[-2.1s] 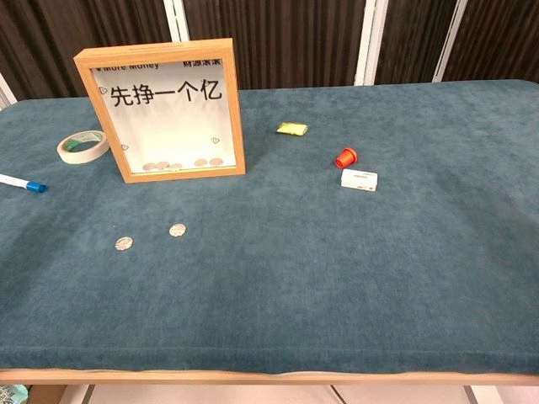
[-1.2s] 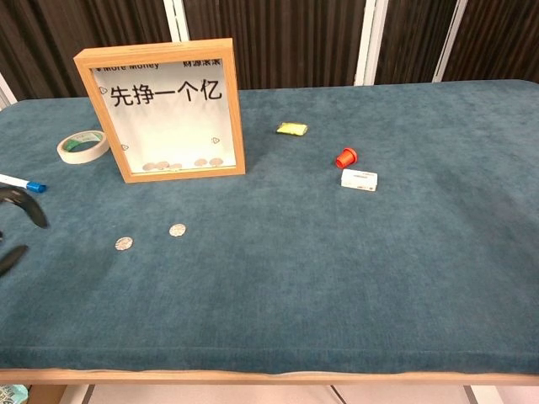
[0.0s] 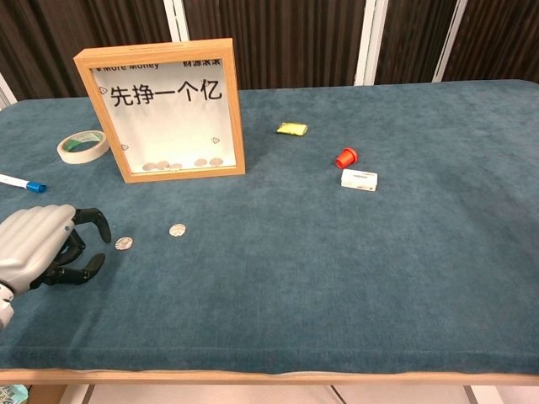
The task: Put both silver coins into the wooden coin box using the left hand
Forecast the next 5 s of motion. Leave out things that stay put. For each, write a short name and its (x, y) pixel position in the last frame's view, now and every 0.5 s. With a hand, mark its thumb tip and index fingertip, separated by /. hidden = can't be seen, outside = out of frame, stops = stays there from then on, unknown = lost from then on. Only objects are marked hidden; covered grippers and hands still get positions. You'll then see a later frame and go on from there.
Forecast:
silver coin: (124, 243) (124, 243) (124, 243) (124, 243) (124, 242) (122, 240) (119, 242) (118, 242) (120, 240) (122, 236) (98, 176)
left robot hand: (103, 255)/(108, 241) (117, 251)/(122, 236) (118, 250)/(125, 238) (117, 250)/(126, 241) (117, 250)/(127, 240) (114, 249)/(124, 238) (113, 247)/(118, 240) (114, 244)/(117, 236) (116, 242)/(118, 234) (119, 238)/(121, 233) (94, 178)/(96, 173)

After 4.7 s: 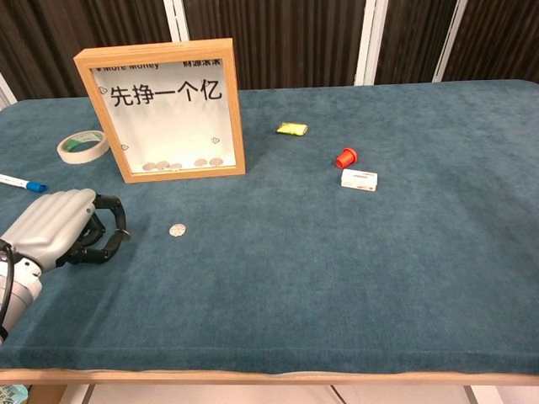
silver coin: (123, 233) (76, 127) (48, 34) (96, 5) (127, 21) (149, 35) (166, 80) (185, 149) (189, 164) stops
left robot hand: (120, 234)/(122, 230) (71, 129)/(74, 123) (43, 37)/(46, 30) (91, 8)/(95, 2) (123, 25)/(126, 16) (145, 38)/(148, 29) (154, 40)/(157, 29) (163, 52)/(166, 35) (168, 123)/(175, 106) (170, 219)/(180, 198) (177, 241)/(187, 221)

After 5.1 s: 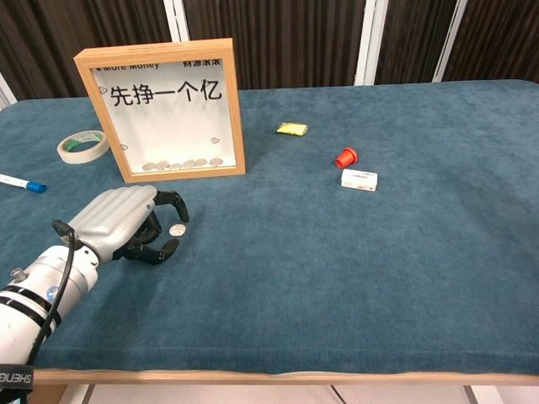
silver coin: (177, 230) (177, 230) (176, 230) (174, 229) (168, 229) (163, 228) (163, 228) (162, 228) (160, 212) (118, 90) (106, 17)
left robot hand: (176, 241)/(186, 221) (174, 240)/(183, 230) (174, 238)/(182, 230) (168, 236)/(177, 227) (165, 231)/(169, 226) (161, 231)/(163, 225) (160, 230)/(162, 225) (160, 229)/(161, 225) (158, 214)/(159, 209) (113, 92)/(115, 85) (101, 20)/(104, 13)

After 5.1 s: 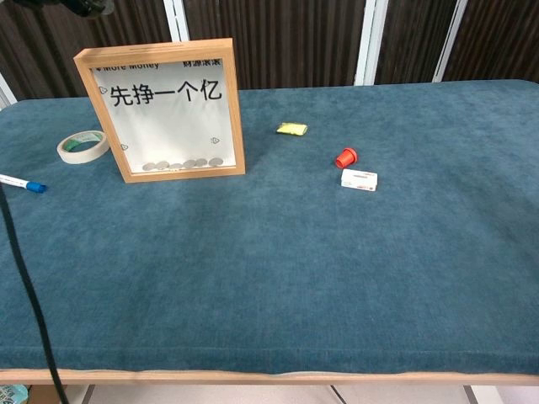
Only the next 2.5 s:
silver coin: (105, 6) (131, 21) (144, 31) (148, 39) (192, 138) (202, 162)
left robot hand: (100, 8)/(104, 2) (126, 24)/(128, 17) (140, 34)/(141, 26) (145, 40)/(146, 32) (144, 37)/(153, 24) (47, 35)/(54, 18)

